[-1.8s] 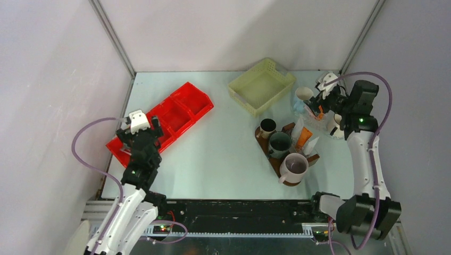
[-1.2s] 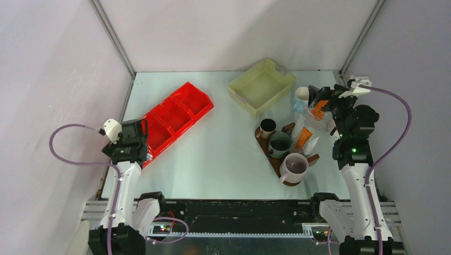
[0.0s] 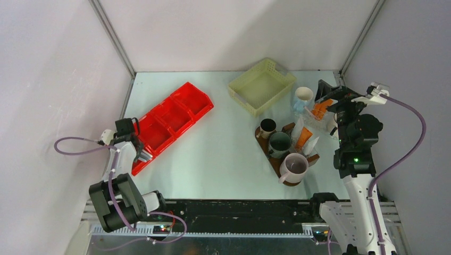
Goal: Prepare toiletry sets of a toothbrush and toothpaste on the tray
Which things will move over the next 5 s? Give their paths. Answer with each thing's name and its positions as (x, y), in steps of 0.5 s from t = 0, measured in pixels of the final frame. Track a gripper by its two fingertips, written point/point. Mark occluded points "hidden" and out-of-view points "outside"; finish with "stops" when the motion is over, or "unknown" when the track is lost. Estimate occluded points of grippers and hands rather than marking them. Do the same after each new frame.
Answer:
light blue toothbrush: (139, 151) (139, 151) (139, 151) (139, 151) (139, 151) (139, 151) (139, 151) (139, 151) (138, 149) (142, 121) (169, 89)
robot's left gripper: (134, 158)/(136, 152) (135, 158)/(137, 154) (136, 158)/(138, 155) (135, 155)/(136, 153) (136, 157)/(139, 151) (133, 159)/(136, 151) (136, 160)/(138, 155) (138, 159)/(139, 158) (135, 150)/(135, 150) (144, 128)/(144, 128) (172, 103)/(172, 103)
robot's right gripper: (322, 80)/(344, 86) (320, 81)/(342, 87) (319, 82)/(342, 88) (318, 83)/(341, 88) (317, 83)/(340, 88) (316, 83)/(339, 88) (316, 83)/(338, 87) (315, 84)/(338, 88) (316, 84)/(340, 88) (313, 87)/(339, 87) (297, 101)/(320, 95)

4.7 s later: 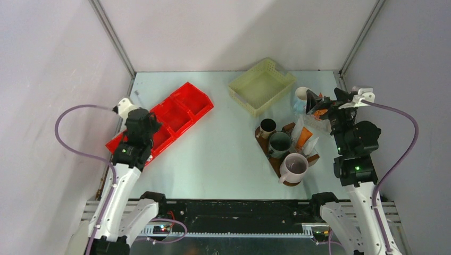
light blue toothbrush: (144, 106) (184, 86) (227, 96) (244, 107) (252, 113) (253, 113) (274, 105) (309, 103) (323, 117) stops
robot's left gripper: (152, 118)/(153, 118) (184, 100)/(184, 100) (220, 111)/(221, 111) (236, 119)/(236, 119) (240, 119)/(241, 119) (241, 118)/(242, 119) (227, 103)/(240, 121) (185, 89)/(208, 101) (149, 99)/(173, 98) (147, 102)/(171, 101) (144, 102)/(168, 100)
robot's right gripper: (309, 89)/(334, 88) (292, 103)/(314, 96) (278, 108)/(294, 98) (267, 105)/(277, 97) (266, 104)/(271, 101) (267, 104)/(267, 104) (285, 100)/(285, 100) (329, 104)/(329, 104) (352, 114)/(352, 114) (348, 115)/(349, 115) (345, 118)/(346, 118)

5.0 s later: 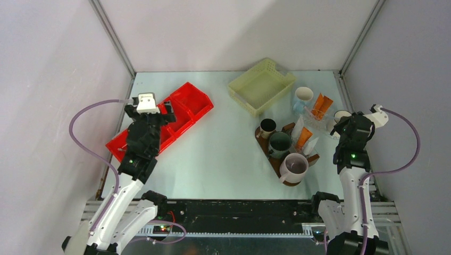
robot's right gripper: (345, 118)/(345, 119) (344, 120)/(344, 120) (338, 120)/(339, 120) (335, 117)/(335, 117) (332, 113)/(339, 119) (336, 111)/(346, 119) (329, 92)/(346, 94) (314, 100)/(326, 94) (307, 109)/(313, 103) (307, 111)/(310, 107) (306, 112)/(309, 108)

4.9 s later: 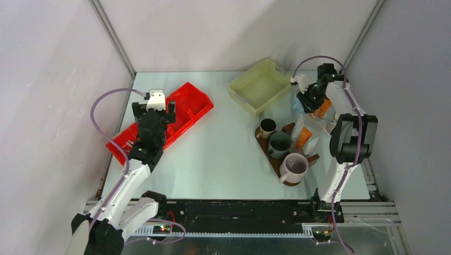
light blue toothbrush: (318, 120) (318, 120) (318, 120) (318, 120) (318, 120) (318, 120) (316, 117) (314, 114) stops
robot's right gripper: (306, 112)/(309, 108) (307, 108)/(308, 108) (306, 109)/(308, 107) (305, 109)/(308, 106) (305, 110)/(306, 108) (304, 110)/(305, 109) (303, 103)/(304, 102) (300, 99)/(300, 98) (297, 97)/(298, 96) (295, 100)/(295, 99) (296, 103)/(296, 101)

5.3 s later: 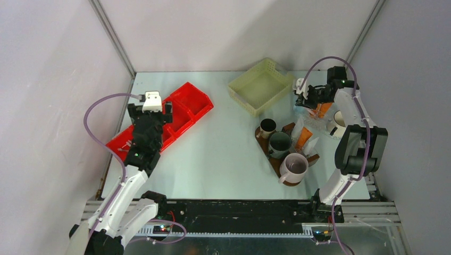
robot's left gripper: (140, 106)/(163, 104) (140, 105)/(163, 104) (139, 105)/(163, 104) (136, 105)/(160, 103) (136, 105)/(160, 101) (132, 108)/(155, 100) (136, 132)/(154, 121) (131, 154)/(139, 141) (133, 157)/(137, 149) (137, 154)/(138, 152) (131, 147)/(132, 146)
robot's right gripper: (296, 104)/(296, 102) (297, 107)/(297, 104) (297, 114)/(299, 94) (300, 106)/(306, 84) (311, 84)/(335, 72) (326, 104)/(350, 109) (334, 119)/(358, 127) (341, 126)/(365, 136) stops

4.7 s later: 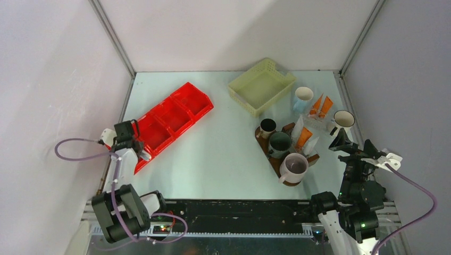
grey toothbrush: (134, 151) (132, 146) (170, 131) (208, 115) (243, 118) (251, 119) (252, 120) (263, 117) (269, 116) stops
robot's left gripper: (136, 153)/(136, 151) (130, 139)/(131, 137) (160, 110)/(162, 109) (204, 113)/(206, 115) (236, 127)/(236, 129) (246, 131)/(246, 133) (243, 124)/(246, 132) (209, 113)/(228, 126) (148, 123)/(171, 120) (132, 137)/(154, 128) (126, 142)/(147, 130)
robot's right gripper: (343, 128)/(367, 138) (340, 127)/(365, 136) (315, 123)/(340, 123) (285, 129)/(302, 117) (261, 131)/(270, 117) (251, 119)/(257, 109) (253, 114)/(253, 113) (262, 105)/(262, 105) (264, 110)/(264, 110) (260, 117)/(261, 116) (260, 119)/(269, 112)

